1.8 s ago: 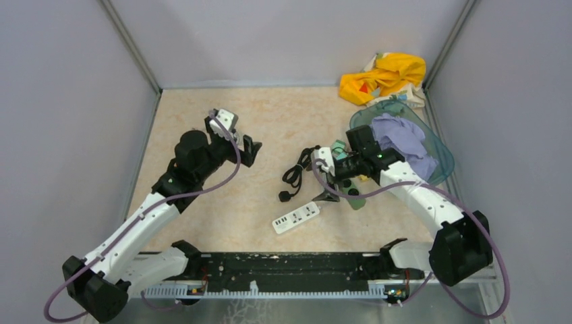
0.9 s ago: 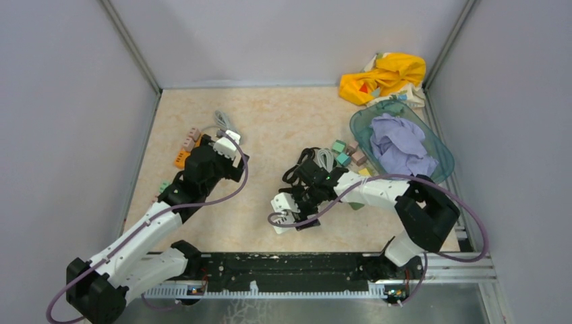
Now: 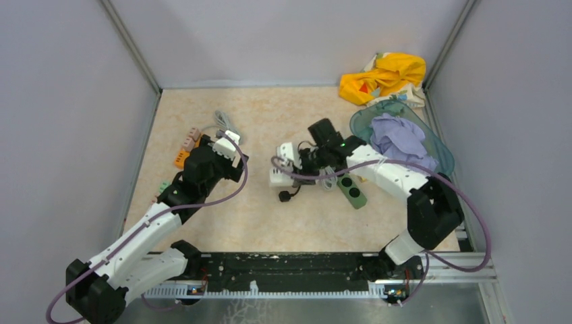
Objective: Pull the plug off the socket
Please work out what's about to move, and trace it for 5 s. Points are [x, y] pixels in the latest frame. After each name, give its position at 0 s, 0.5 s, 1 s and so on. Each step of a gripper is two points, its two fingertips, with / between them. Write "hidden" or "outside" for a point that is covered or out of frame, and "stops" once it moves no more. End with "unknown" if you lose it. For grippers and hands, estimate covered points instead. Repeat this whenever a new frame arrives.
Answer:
white power strip: [292, 177] hidden hidden hidden [293, 117] [287, 115] stops
robot's left gripper: [216, 147]/[241, 159] [214, 147]/[240, 159] [214, 147]/[239, 158] [214, 148]/[239, 159] [214, 148]/[239, 159] [214, 148]/[239, 160] [211, 148]/[237, 159] [199, 145]/[225, 153] [176, 128]/[201, 130] [185, 140]/[208, 141] [184, 147]/[202, 147]
robot's right gripper: [294, 183]/[293, 170] [294, 104]/[301, 94] [305, 111]/[313, 103] [303, 118]/[311, 110] [298, 120]/[310, 109] [299, 131]/[307, 116] [307, 166]/[313, 147] [307, 173]/[310, 154] stops

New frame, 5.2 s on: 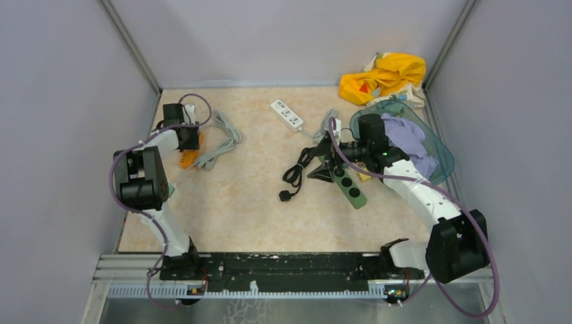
orange power strip: [192, 149] [194, 146] [200, 142] [209, 150] [226, 167] [243, 184] [260, 201] [265, 206] [265, 206] [270, 205] [278, 203]
pink plug: hidden hidden hidden [203, 125] hidden hidden hidden hidden [265, 187] [268, 186] [273, 184]
robot's left gripper: [188, 146]/[198, 146] [189, 146]/[201, 145] [192, 134]/[203, 132] [204, 145]/[215, 141] [238, 171]/[249, 167] [255, 199]/[268, 198] [257, 202]/[274, 201] [255, 198]/[281, 198] [245, 193]/[268, 199] [238, 206]/[247, 206] [262, 223]/[264, 223]

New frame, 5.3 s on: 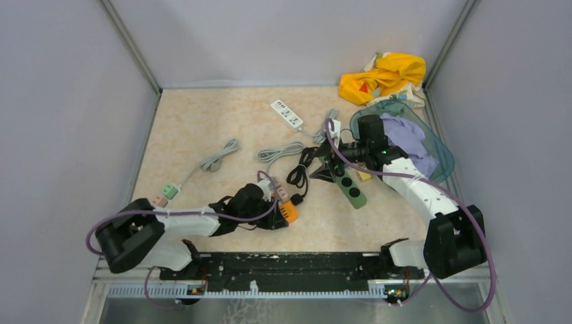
orange power strip: [283, 201] [285, 200] [284, 200] [288, 205] [294, 210] [296, 213] stops
pink plug: [282, 194] hidden hidden hidden hidden hidden [297, 208] [297, 208] hidden hidden hidden
pink plug: [275, 183] hidden hidden hidden hidden hidden [282, 210] stops
robot's left gripper: [283, 222]/[288, 223] [272, 206]/[287, 216] [247, 205]/[267, 212] [245, 205]/[265, 211] [256, 207]/[272, 219] [263, 207]/[275, 227] [270, 198]/[281, 222] [276, 209]/[281, 225] [278, 204]/[283, 220] [286, 205]/[288, 214] [286, 207]/[288, 214]
robot's right gripper: [310, 175]/[313, 155] [303, 181]/[307, 163] [278, 193]/[287, 175] [281, 192]/[283, 187] [287, 207]/[286, 200] [300, 216]/[295, 200] [305, 211]/[297, 191] [306, 214]/[297, 191] [300, 220]/[293, 204] [298, 213]/[295, 204] [296, 211]/[294, 205]

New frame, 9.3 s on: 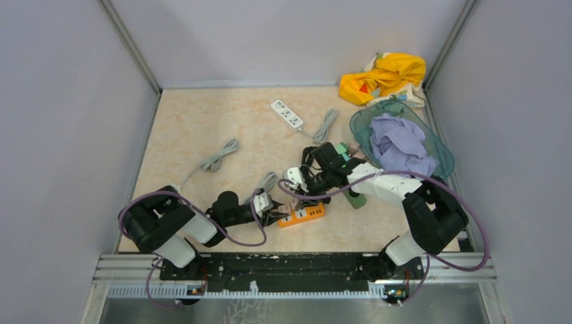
pink plug: [295, 204] [301, 192] [305, 184] hidden hidden hidden [362, 177] hidden hidden hidden hidden
yellow plug: hidden hidden hidden [365, 175] [366, 176] [371, 179] [376, 182] [377, 183] hidden hidden hidden
robot's left gripper: [287, 207]/[288, 214] [287, 207]/[289, 214] [285, 201]/[291, 219] [281, 189]/[291, 210] [273, 195]/[283, 214] [270, 197]/[280, 216] [268, 197]/[279, 214] [267, 198]/[279, 215] [267, 201]/[278, 218] [269, 197]/[279, 218] [273, 202]/[282, 225]
robot's right gripper: [295, 207]/[294, 200] [300, 208]/[298, 202] [318, 167]/[320, 161] [344, 159]/[348, 153] [347, 163]/[354, 152] [337, 163]/[343, 151] [322, 170]/[324, 157] [313, 189]/[311, 170] [301, 208]/[295, 186] [288, 217]/[284, 202] [288, 213]/[286, 206]

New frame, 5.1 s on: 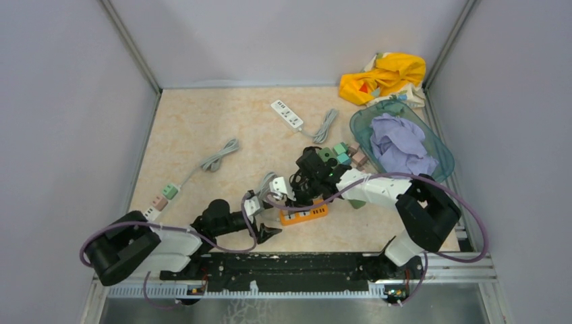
robot's left gripper: [274, 207]/[282, 229] [281, 208]/[287, 230] [286, 211]/[289, 223] stops

